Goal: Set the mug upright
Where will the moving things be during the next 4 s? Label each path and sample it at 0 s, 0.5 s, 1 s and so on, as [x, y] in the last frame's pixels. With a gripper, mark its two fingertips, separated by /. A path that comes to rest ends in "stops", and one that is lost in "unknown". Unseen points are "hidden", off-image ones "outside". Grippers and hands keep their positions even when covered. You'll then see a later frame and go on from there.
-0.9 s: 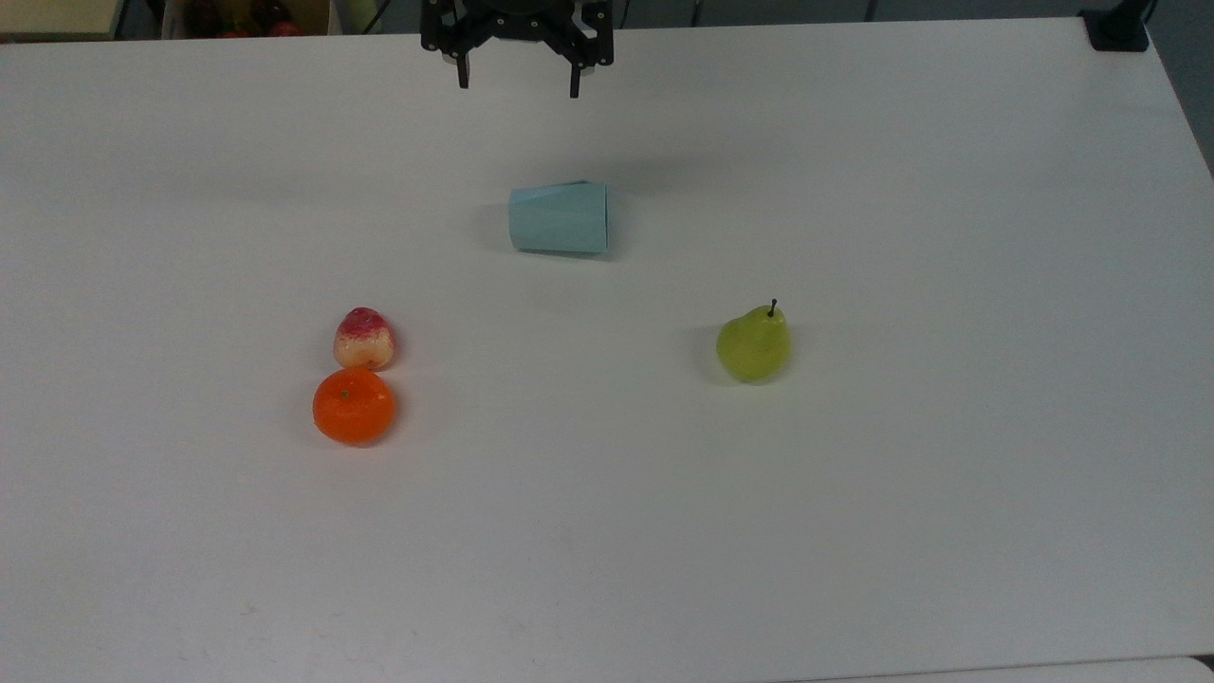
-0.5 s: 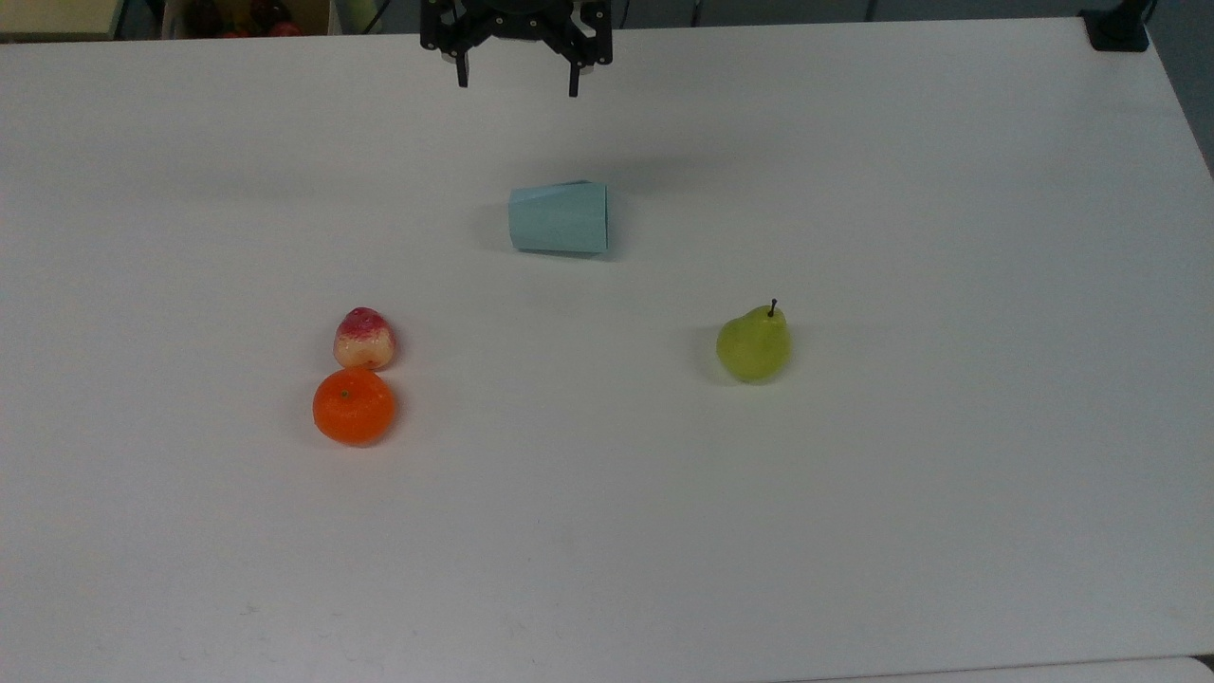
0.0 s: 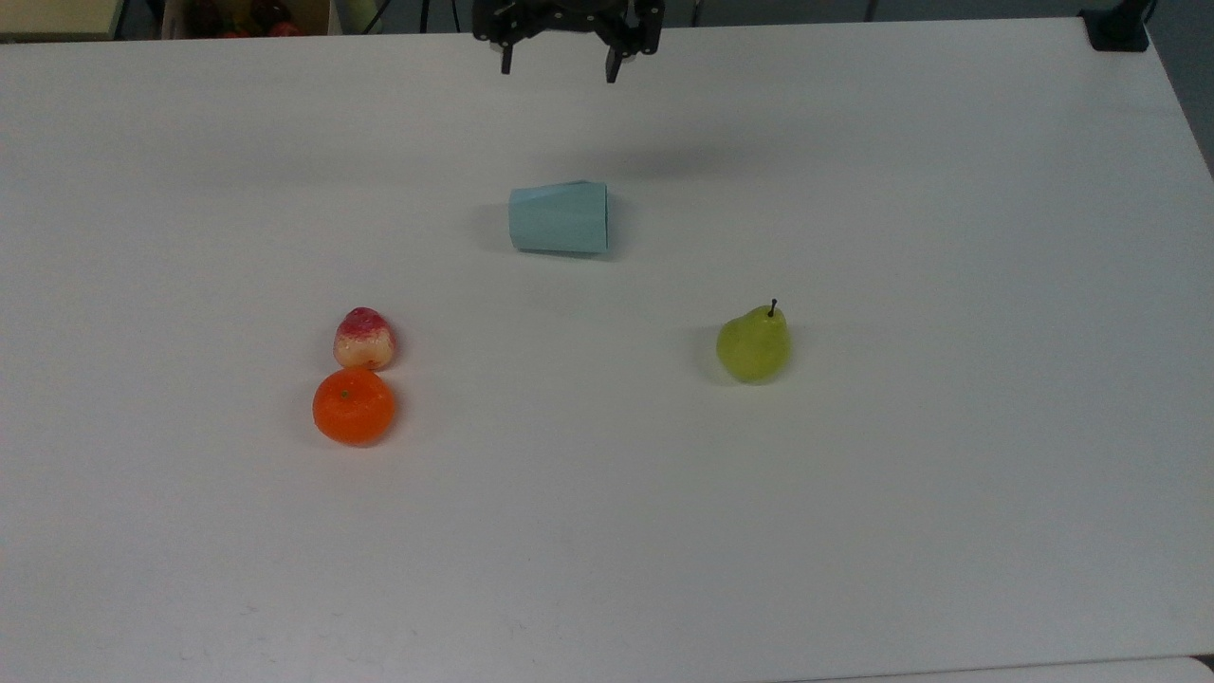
teal faceted mug: [560, 218] [560, 218] [560, 218] [553, 212] [538, 196] [548, 190] [626, 233] [639, 237] [639, 237]
black robot gripper: [505, 72]/[611, 82] [579, 89]/[661, 109] [560, 148]/[621, 170] [538, 184]/[579, 203] [516, 181]/[543, 193] [519, 177]/[547, 187] [588, 228]/[613, 226] [586, 238]/[633, 235] [535, 191]/[625, 190]

